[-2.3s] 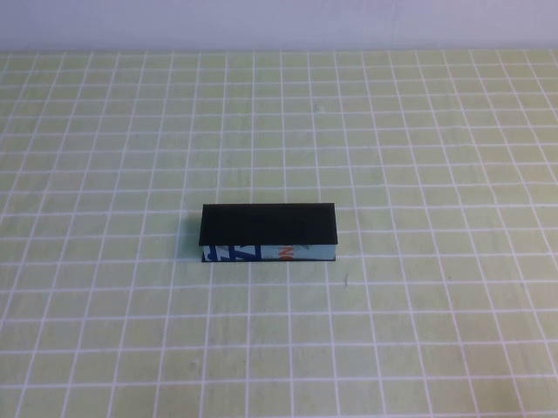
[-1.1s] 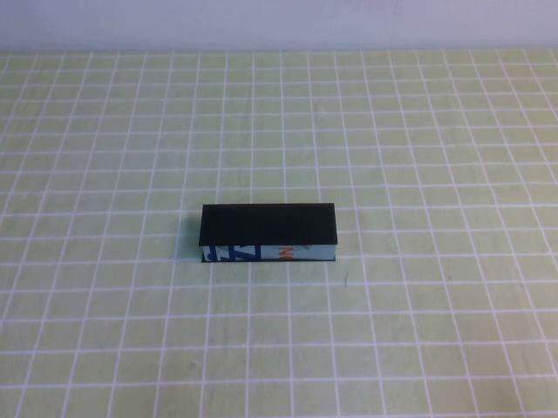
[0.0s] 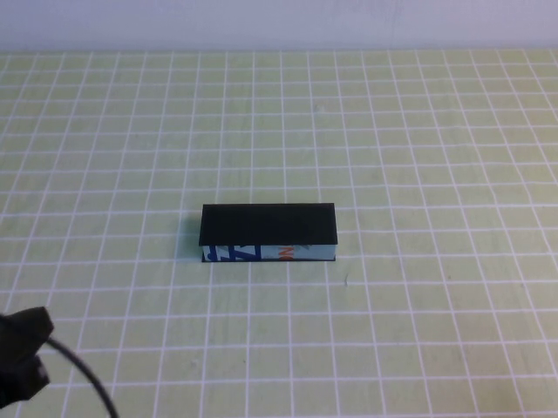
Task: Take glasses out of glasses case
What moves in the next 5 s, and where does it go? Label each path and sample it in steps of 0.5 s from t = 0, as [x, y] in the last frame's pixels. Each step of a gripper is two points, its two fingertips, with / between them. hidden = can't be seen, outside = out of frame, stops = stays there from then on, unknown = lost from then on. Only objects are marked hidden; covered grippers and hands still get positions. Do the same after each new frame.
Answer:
robot's left gripper: [40, 323]/[40, 323] [149, 181]/[149, 181] [231, 162]/[232, 162] [242, 182]/[242, 182] [239, 195]/[239, 195] [237, 197]/[237, 197] [239, 200]/[239, 200] stops
robot's right gripper: outside outside outside outside outside outside [348, 232]/[348, 232] [280, 272]/[284, 258] [267, 262]/[270, 240] [262, 253]/[265, 231] [268, 258]/[271, 236]

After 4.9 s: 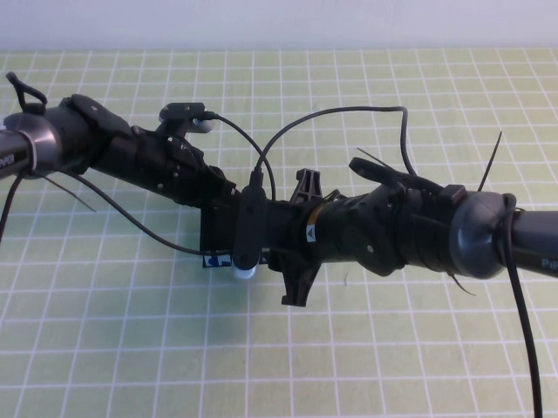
black glasses case with printed sides: [269, 234] [269, 234] [266, 235] [265, 237] [269, 238] [270, 239] [270, 241] [269, 241] [269, 232] [265, 217] [262, 209]
black-framed glasses: hidden hidden hidden hidden [279, 246] [279, 246] [279, 246] hidden [276, 232] [273, 225] [272, 222]
robot's left gripper: [240, 203]/[240, 203] [240, 203]/[240, 203] [240, 201]/[240, 201] [216, 154]/[216, 154] [179, 200]/[179, 200] [213, 219]/[213, 219] [223, 226]/[223, 226] [223, 228]/[223, 228] [222, 233]/[222, 233] [222, 237]/[222, 237] [222, 239]/[222, 240]
robot's right gripper: [266, 253]/[269, 231] [266, 256]/[269, 235] [263, 241]/[263, 237] [259, 221]/[259, 220] [266, 209]/[266, 208] [265, 206]/[266, 206] [261, 205]/[264, 197] [250, 244]/[252, 243] [278, 238]/[278, 238] [280, 191]/[280, 191] [262, 173]/[262, 173]

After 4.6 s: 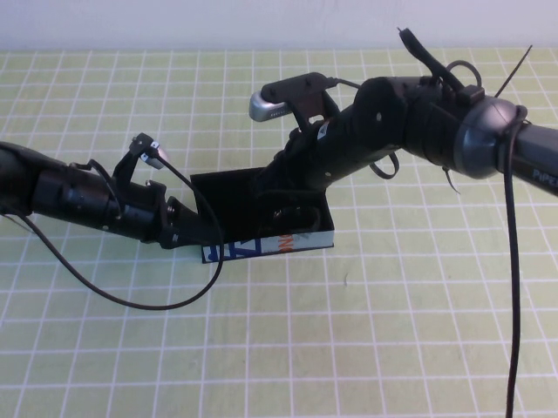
black-framed glasses: [272, 223] [272, 222] [272, 222] [273, 231] [273, 236] [273, 236] [272, 236] [272, 236] [272, 237] [272, 235] [270, 229]
robot's left gripper: [222, 238]/[222, 238] [222, 240]/[222, 240] [221, 241]/[221, 241] [217, 234]/[218, 234] [209, 188]/[209, 188] stops
robot's right gripper: [274, 184]/[274, 184] [259, 174]/[259, 174] [260, 184]/[260, 184] [264, 192]/[264, 192] [268, 176]/[268, 176] [256, 181]/[256, 181] [256, 201]/[259, 184] [269, 245]/[271, 226] [264, 249]/[265, 229] [263, 250]/[264, 230] [257, 239]/[259, 220]

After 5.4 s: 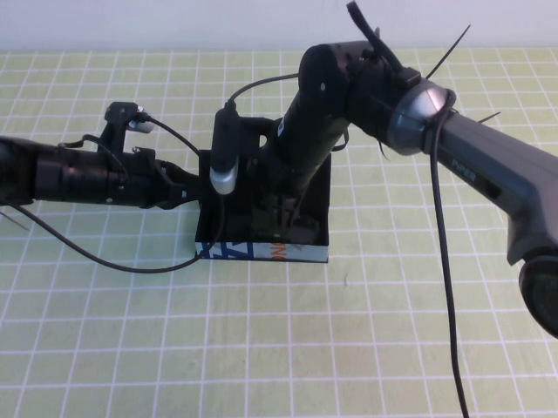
black glasses case with printed sides: [263, 206] [265, 205] [267, 205] [271, 206] [273, 206] [276, 206] stops
black-framed glasses: [270, 228] [272, 228] [275, 228] [279, 229] [281, 230] [287, 224] [296, 177] [328, 134] [425, 205] [401, 239] [398, 241]
robot's left gripper: [213, 188]/[213, 188] [213, 188]/[213, 188] [213, 188]/[213, 188] [213, 188]/[213, 188] [213, 188]/[213, 188] [213, 188]/[213, 188] [212, 171]/[212, 171] [202, 127]/[202, 127] [201, 123]/[201, 123] [199, 139]/[199, 139] [192, 128]/[192, 128]
robot's right gripper: [256, 222]/[257, 202] [262, 227]/[263, 208] [263, 236]/[265, 217] [270, 240]/[271, 222] [272, 235]/[272, 228] [272, 231]/[273, 229] [268, 188]/[268, 187] [331, 98]/[332, 98] [417, 195]/[418, 195] [393, 227]/[402, 229] [413, 214]/[427, 215]

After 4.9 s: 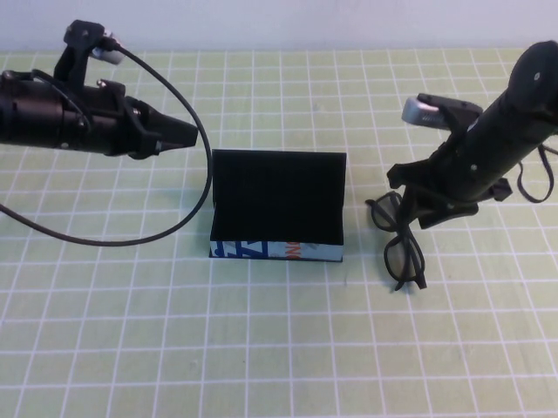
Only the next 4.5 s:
robot's left gripper: [194, 135]/[194, 135] [161, 93]/[161, 93] [36, 215]/[36, 215] outside outside outside outside outside outside outside
robot's right gripper: [399, 221]/[417, 224] [489, 216]/[493, 216] outside outside outside outside outside outside stops

